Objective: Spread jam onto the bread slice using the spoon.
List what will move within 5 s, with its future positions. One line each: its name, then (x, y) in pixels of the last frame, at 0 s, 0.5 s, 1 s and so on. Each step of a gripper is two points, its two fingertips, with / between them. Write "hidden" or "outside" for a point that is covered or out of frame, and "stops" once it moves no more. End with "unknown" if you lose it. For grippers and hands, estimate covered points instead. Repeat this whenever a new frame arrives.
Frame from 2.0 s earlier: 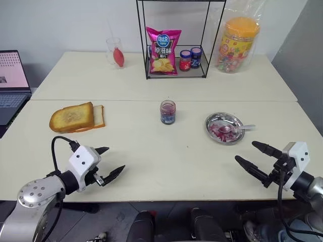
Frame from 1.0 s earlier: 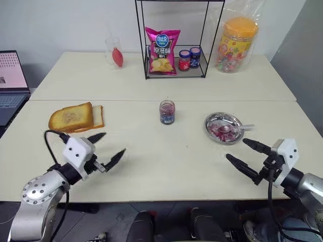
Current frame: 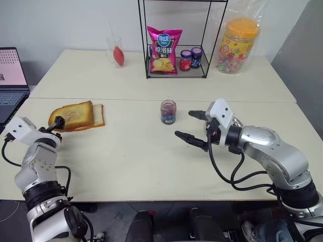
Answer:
toasted bread slice: (73, 117) (73, 117) (75, 115) (76, 114) (80, 101) (127, 130) (150, 149) (168, 154) (167, 154) (167, 151) (167, 150)
left gripper: (59, 117)/(59, 128) (59, 118)/(60, 125) (55, 120)/(57, 124) (54, 118)/(57, 122) (61, 90)/(63, 93) (119, 111)/(118, 114) (155, 134)/(154, 136) (165, 131)/(163, 133) (164, 133)/(163, 135) (164, 131)/(163, 133) (151, 119)/(155, 129)
right gripper: (188, 112)/(175, 133) (191, 114)/(178, 133) (187, 109)/(175, 132) (185, 107)/(174, 132) (190, 110)/(179, 133) (205, 118)/(195, 142) (215, 136)/(206, 164) (220, 139)/(211, 166) (220, 141)/(211, 169) (219, 148)/(211, 177) (217, 149)/(209, 178)

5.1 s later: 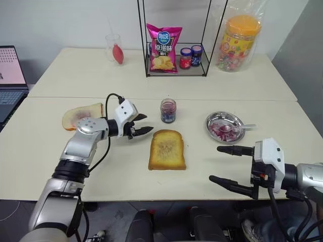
metal spoon: (236, 128) (236, 128) (236, 128) (235, 126) (234, 124) (221, 116) (191, 98) (170, 91) (166, 101) (166, 103) (166, 104)
left gripper: (147, 116)/(153, 128) (157, 116)/(159, 141) (170, 126)/(169, 158) (170, 125)/(170, 157) (169, 124)/(169, 155) (159, 122)/(163, 150) (134, 118)/(149, 136) (122, 118)/(141, 131) (119, 121)/(137, 134) (121, 118)/(139, 132) (124, 115)/(141, 130)
right gripper: (217, 148)/(209, 177) (266, 122)/(244, 130) (247, 118)/(248, 127) (246, 117)/(247, 123) (247, 114)/(247, 120) (233, 104)/(234, 110) (198, 81)/(200, 88) (170, 73)/(174, 80) (161, 87)/(166, 92) (163, 89)/(167, 94) (166, 89)/(169, 95)

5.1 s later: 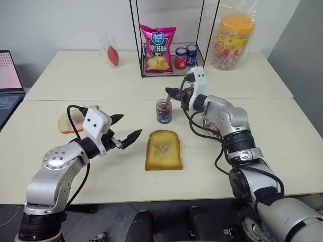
metal spoon: (167, 104) (168, 101) (168, 100) (169, 98) (169, 96) (172, 95) (175, 91) (167, 97) (163, 125) (162, 141) (161, 138)
left gripper: (124, 115)/(142, 129) (126, 114)/(144, 128) (126, 111)/(144, 125) (126, 110)/(144, 125) (127, 109)/(145, 124) (128, 107)/(146, 122) (128, 105)/(147, 119) (123, 120)/(140, 138) (125, 136)/(139, 156) (128, 145)/(141, 166) (131, 146)/(143, 167)
right gripper: (166, 89)/(170, 95) (169, 85)/(172, 91) (172, 84)/(175, 89) (175, 81)/(177, 87) (177, 79)/(179, 86) (181, 78)/(183, 85) (186, 76)/(187, 83) (176, 77)/(178, 84) (167, 106)/(170, 112) (163, 123)/(167, 128) (165, 119)/(169, 124)

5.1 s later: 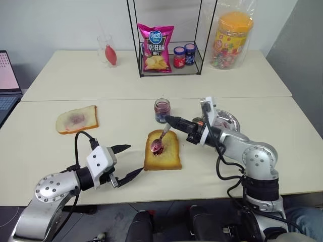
metal spoon: (161, 138) (167, 135) (175, 130) (172, 135) (171, 138) (171, 140) (170, 145) (180, 136) (172, 140) (175, 135) (208, 123)
left gripper: (131, 146)/(144, 167) (132, 146)/(144, 168) (134, 144)/(146, 166) (135, 145)/(147, 167) (135, 146)/(147, 168) (135, 146)/(147, 168) (135, 146)/(147, 168) (136, 146)/(148, 168) (137, 144)/(149, 167) (141, 137)/(153, 161) (166, 127)/(176, 153)
right gripper: (166, 118)/(169, 124) (173, 117)/(176, 123) (183, 114)/(185, 119) (179, 119)/(182, 125) (178, 121)/(181, 127) (179, 123)/(182, 129) (177, 127)/(180, 133) (188, 118)/(191, 124) (179, 122)/(182, 129) (183, 116)/(186, 123) (220, 108)/(223, 114)

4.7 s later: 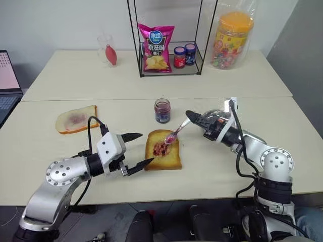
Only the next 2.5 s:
metal spoon: (177, 131) (229, 118) (237, 127) (233, 128) (229, 126) (229, 126)
left gripper: (143, 134)/(154, 158) (182, 123)/(191, 150) (195, 121)/(204, 147) (197, 118)/(207, 143) (200, 116)/(210, 142) (184, 106)/(195, 131)
right gripper: (186, 112)/(190, 118) (243, 105)/(245, 111) (251, 114)/(252, 120) (244, 117)/(245, 125) (248, 114)/(259, 119) (246, 108)/(261, 108)

